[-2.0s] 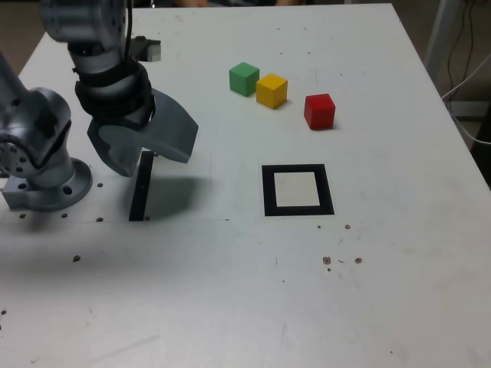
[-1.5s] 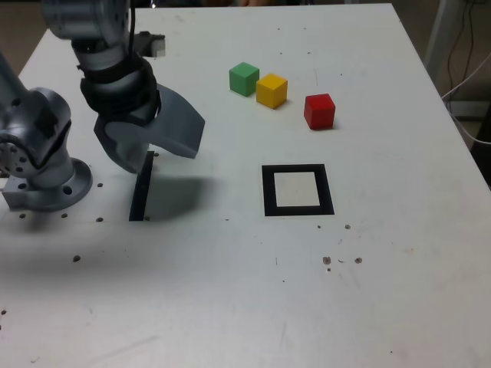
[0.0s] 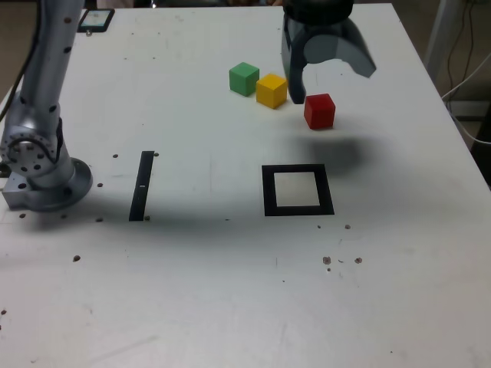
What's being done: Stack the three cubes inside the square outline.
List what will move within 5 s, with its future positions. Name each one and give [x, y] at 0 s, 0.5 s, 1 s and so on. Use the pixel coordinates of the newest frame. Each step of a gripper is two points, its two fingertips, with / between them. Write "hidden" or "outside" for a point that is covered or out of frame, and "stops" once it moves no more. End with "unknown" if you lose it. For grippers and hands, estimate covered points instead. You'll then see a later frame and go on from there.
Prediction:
red cube: [319, 111] [319, 111] [319, 111] [320, 111] [323, 112] [321, 105] [291, 124] [292, 176] [295, 176] [298, 182] [298, 182]
gripper: [368, 90]/[304, 93] [352, 105]/[298, 103] [345, 119]/[301, 116] [341, 117]/[308, 115] [341, 119]/[311, 118] [329, 117]/[312, 117] [304, 131]/[284, 130] [302, 185]/[281, 183] [314, 186]/[282, 182] [341, 193]/[281, 187] [332, 128]/[266, 132]

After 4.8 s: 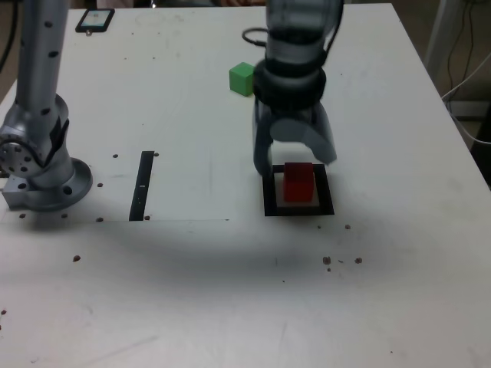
yellow cube: [272, 90] [272, 90] [272, 90] [273, 91] [274, 91] [277, 90] [289, 84] [301, 78] [303, 101] [298, 143] [297, 151]
gripper: [333, 170]/[270, 167] [330, 75]/[270, 90] [300, 65]/[254, 77] [297, 85]/[259, 95] [294, 88]/[262, 98] [289, 95]/[268, 102] [280, 95]/[273, 97] [283, 89]/[283, 89] [297, 103]/[297, 103] [285, 155]/[285, 155] [289, 159]/[287, 159]

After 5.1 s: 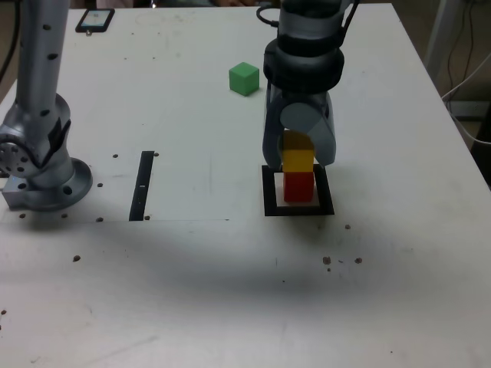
gripper: [288, 158]/[286, 158] [293, 162]/[285, 162] [321, 170]/[281, 166] [333, 172]/[282, 166] [338, 161]/[268, 154] [315, 77]/[250, 80] [273, 59]/[222, 62] [269, 72]/[221, 72] [272, 82]/[232, 83] [269, 84]/[241, 86] [247, 95]/[241, 95]

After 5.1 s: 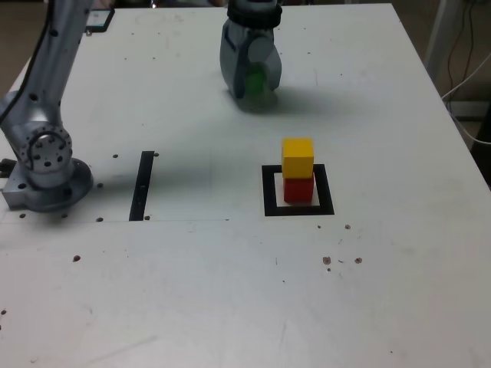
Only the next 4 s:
green cube: [253, 80] [262, 61] [269, 107] [282, 126] [294, 132] [301, 134] stops
gripper: [249, 92]/[243, 92] [260, 76]/[252, 76] [267, 123]/[258, 124] [281, 141]/[272, 141] [294, 149]/[283, 148] [331, 151]/[286, 150] [346, 154]/[277, 151] [332, 122]/[258, 123] [238, 112]/[162, 113]

